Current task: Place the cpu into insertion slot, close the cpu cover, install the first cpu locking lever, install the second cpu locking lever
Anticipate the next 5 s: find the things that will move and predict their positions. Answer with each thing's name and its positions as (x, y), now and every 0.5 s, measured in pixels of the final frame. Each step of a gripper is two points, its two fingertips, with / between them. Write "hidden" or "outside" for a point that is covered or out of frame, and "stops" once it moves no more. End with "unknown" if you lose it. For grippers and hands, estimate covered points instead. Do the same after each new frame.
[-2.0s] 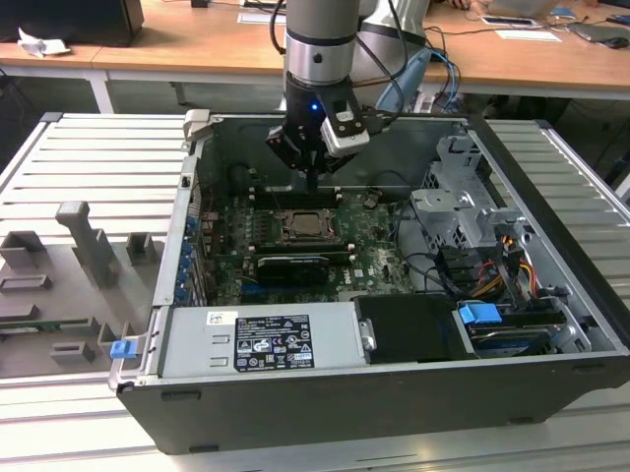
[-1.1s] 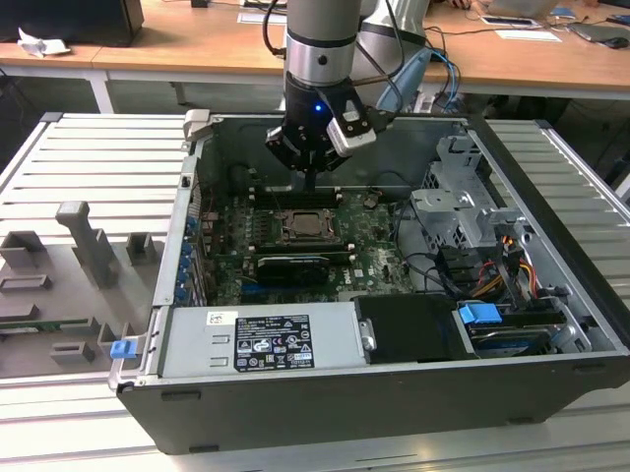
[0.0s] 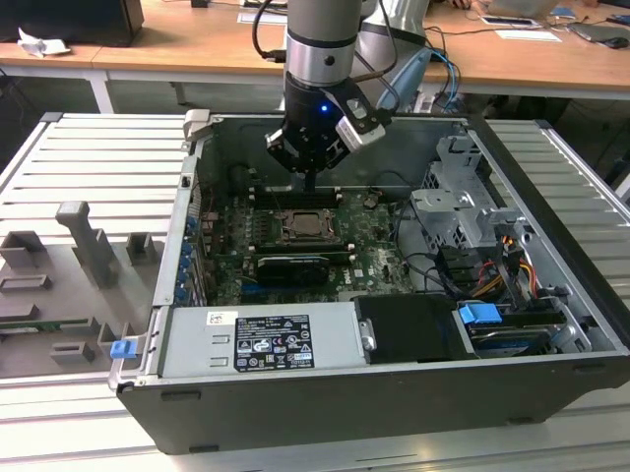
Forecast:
gripper: (309, 193)/(309, 193) (307, 193)/(306, 193) (302, 195)/(301, 195) (296, 196)/(296, 196) (290, 196)/(289, 196) (278, 197)/(278, 197) (275, 197)/(275, 197) (263, 198)/(263, 198) stops

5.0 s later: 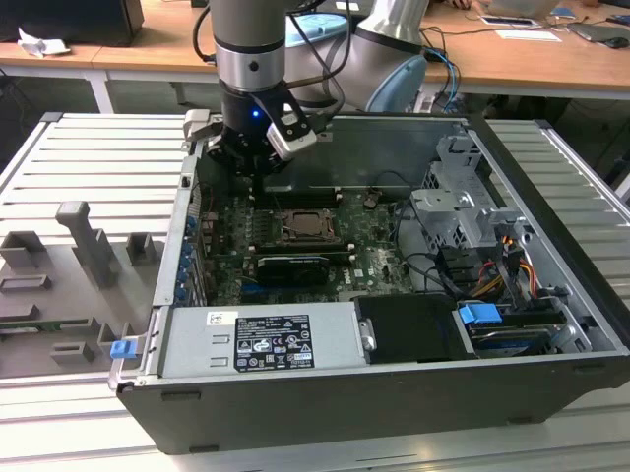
first metal cpu locking lever: (277, 201) (277, 201) (277, 201) (277, 201) (277, 201) (278, 200) (279, 199) (280, 199) (282, 198) (285, 198) (293, 200)
gripper: (258, 198)/(258, 198) (257, 198)/(257, 198) (256, 197)/(255, 197) (256, 194)/(255, 194) (256, 192)/(256, 192) (262, 190)/(261, 190) (269, 190)/(269, 190) (271, 190)/(271, 190) (276, 191)/(275, 192) (279, 192)/(279, 192) (286, 193)/(286, 193)

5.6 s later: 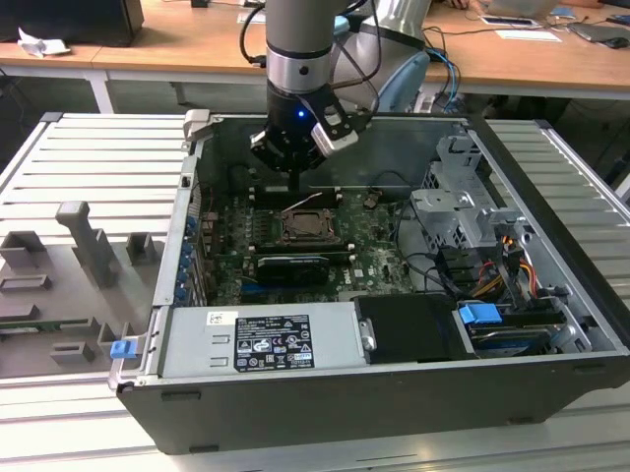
gripper: (294, 191)/(293, 191) (297, 194)/(296, 194) (298, 196)/(297, 196) (299, 198)/(299, 198) (303, 199)/(303, 199) (305, 199)/(305, 199) (307, 200)/(307, 200) (311, 202)/(311, 202) (313, 203)/(313, 203) stops

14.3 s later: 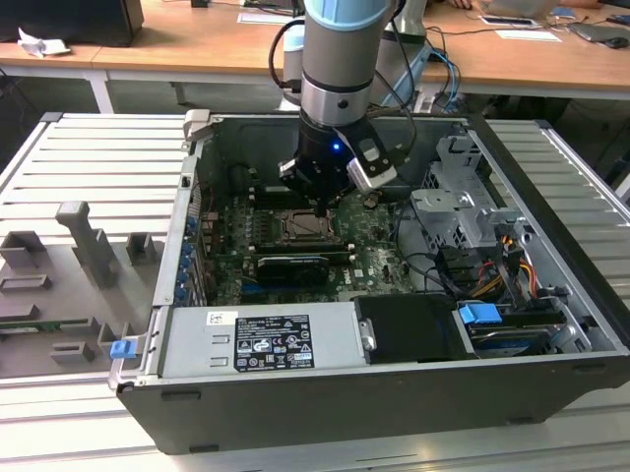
gripper: (322, 219)/(322, 219) (323, 226)/(322, 226) (321, 231)/(321, 231) (305, 234)/(304, 234) (296, 238)/(296, 238) (296, 241)/(295, 241) (291, 242)/(291, 242) (288, 244)/(287, 244) (285, 246)/(285, 246) stops

